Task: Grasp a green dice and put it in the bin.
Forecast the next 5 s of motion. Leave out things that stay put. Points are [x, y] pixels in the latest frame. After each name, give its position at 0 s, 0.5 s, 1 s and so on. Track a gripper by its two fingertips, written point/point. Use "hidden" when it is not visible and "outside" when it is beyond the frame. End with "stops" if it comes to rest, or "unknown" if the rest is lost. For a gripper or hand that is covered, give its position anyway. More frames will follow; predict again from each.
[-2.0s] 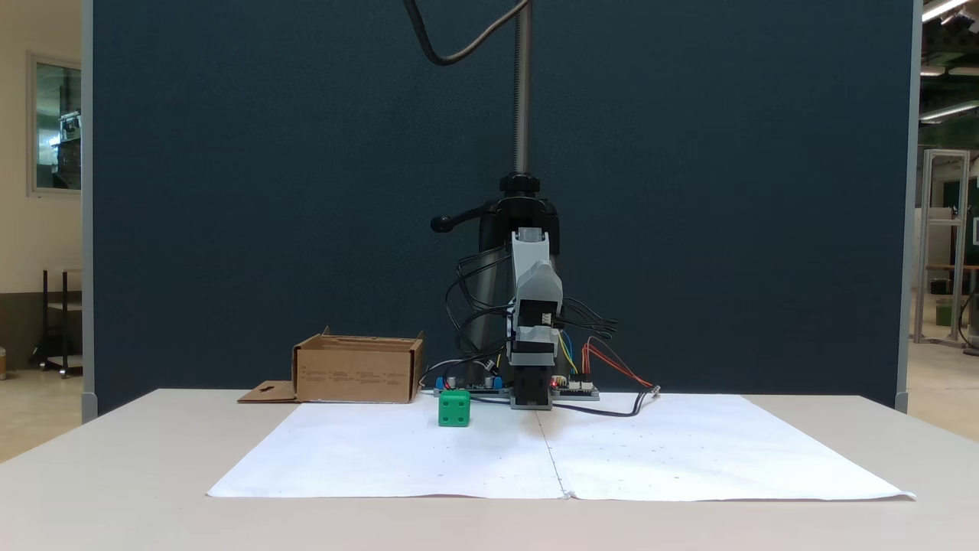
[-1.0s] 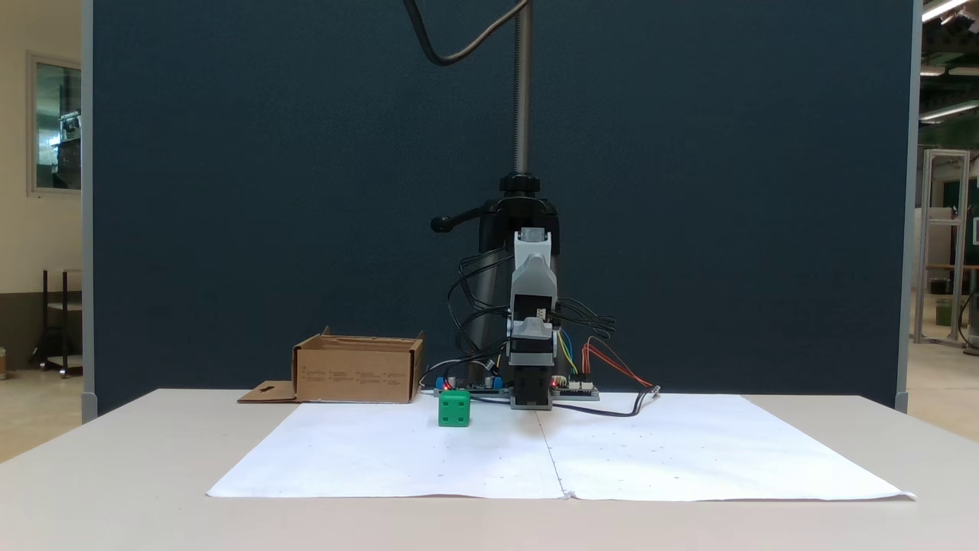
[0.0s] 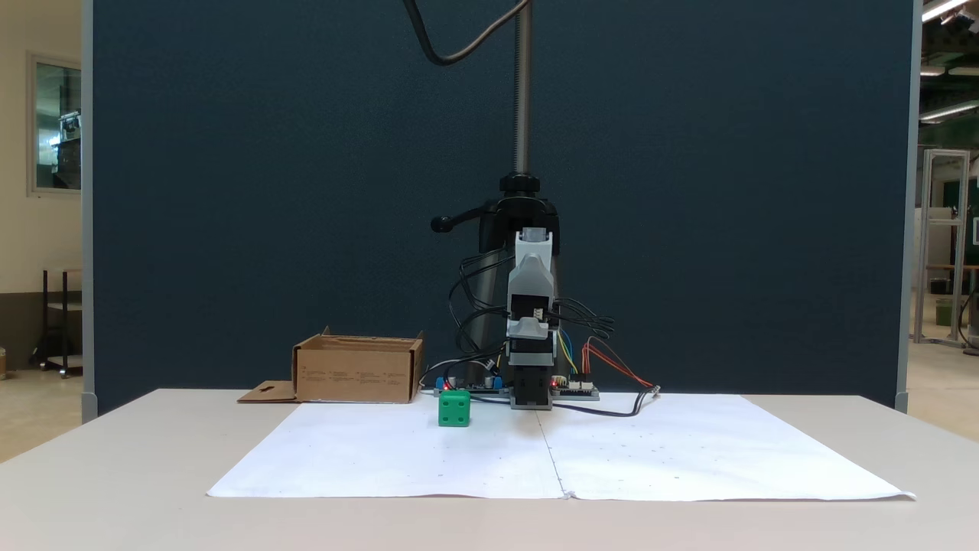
gripper: [531, 257]/[528, 320] [534, 270]/[532, 329] [533, 283]/[532, 332] [528, 298]/[527, 329] [522, 314]/[522, 326] [498, 327]/[501, 339] [475, 331]/[482, 344] [463, 336]/[471, 345] [456, 340]/[463, 347] [450, 341]/[457, 346] [463, 350]/[463, 352]

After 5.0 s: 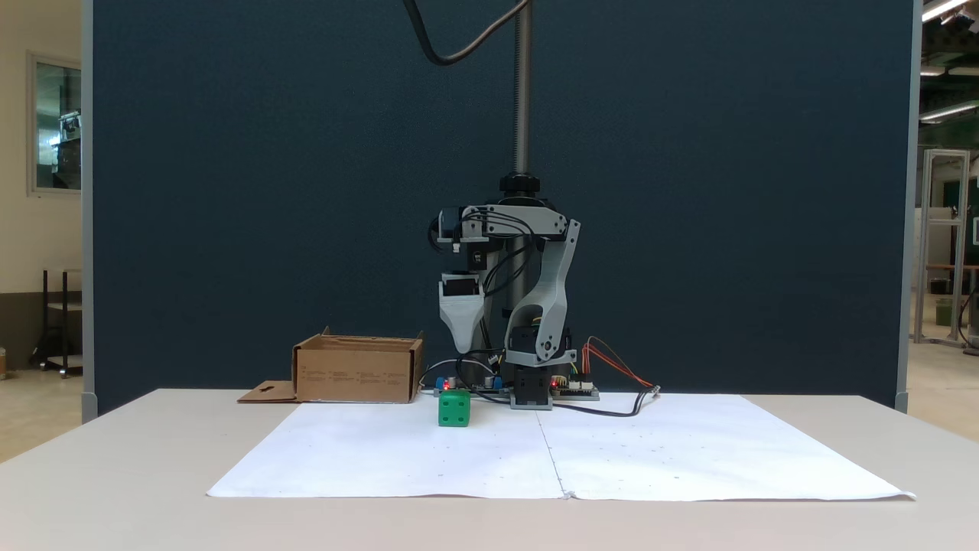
gripper: [463, 350]/[463, 352] [483, 355]/[483, 357] [476, 360]/[476, 361] [468, 365]/[469, 365] [460, 371]/[468, 371] [462, 381]/[472, 379] [450, 384]/[463, 384] [444, 391]/[459, 389] [446, 394]/[459, 391] [449, 401]/[460, 398] [450, 416]/[461, 411]

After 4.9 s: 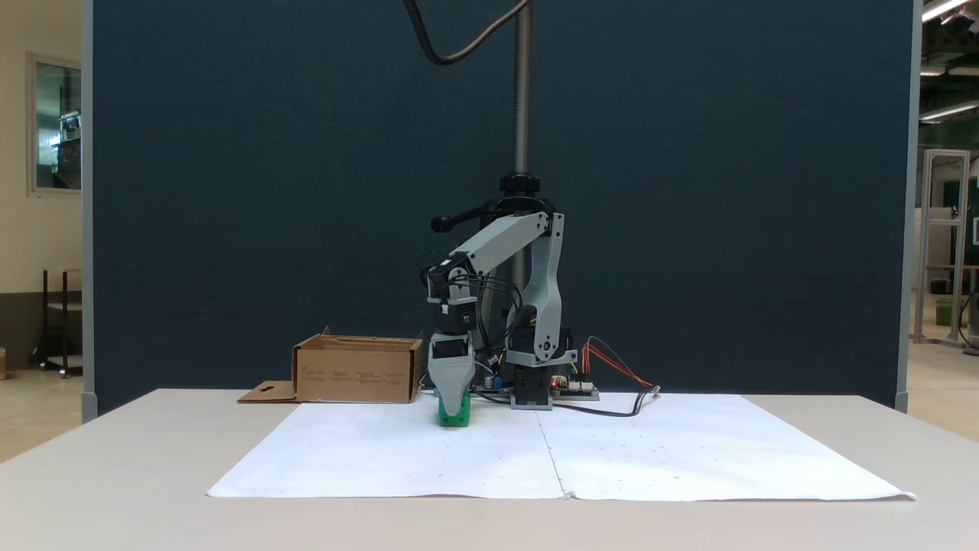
green dice: [454, 409] [454, 409] [454, 408] [454, 407] [422, 356] [373, 303] [352, 303] [363, 313] hidden hidden hidden
gripper: [453, 415]/[462, 410] [444, 420]/[457, 414] [445, 423]/[457, 415] [447, 424]/[457, 416] [402, 367]/[432, 364] [346, 305]/[383, 318] [333, 305]/[367, 319] [346, 318]/[381, 328] [364, 296]/[399, 321] [383, 267]/[418, 311] [436, 271]/[461, 324]

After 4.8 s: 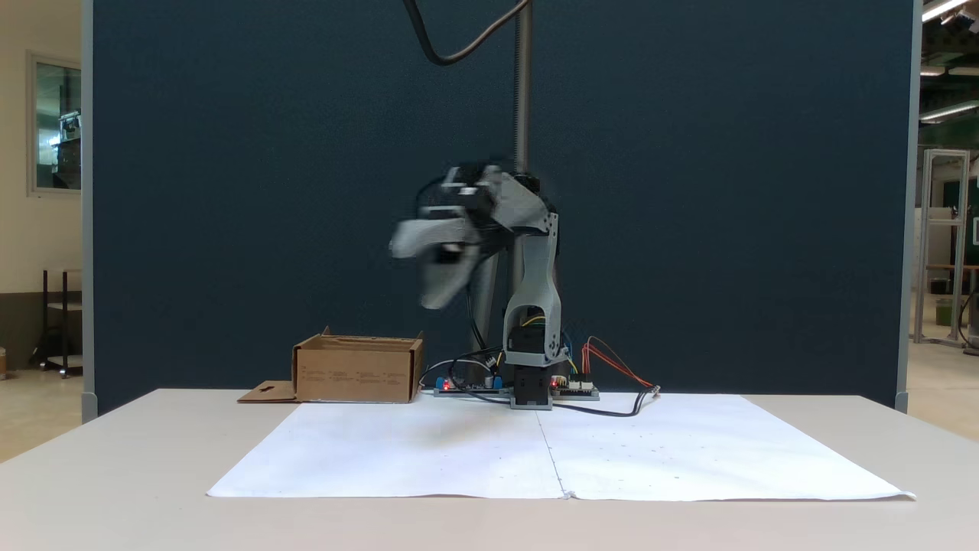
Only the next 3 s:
gripper: [395, 249]/[430, 305] [498, 303]/[507, 354] [538, 302]/[537, 358] [536, 265]/[534, 332] [532, 232]/[531, 302] [531, 248]/[529, 312] [531, 253]/[529, 314]

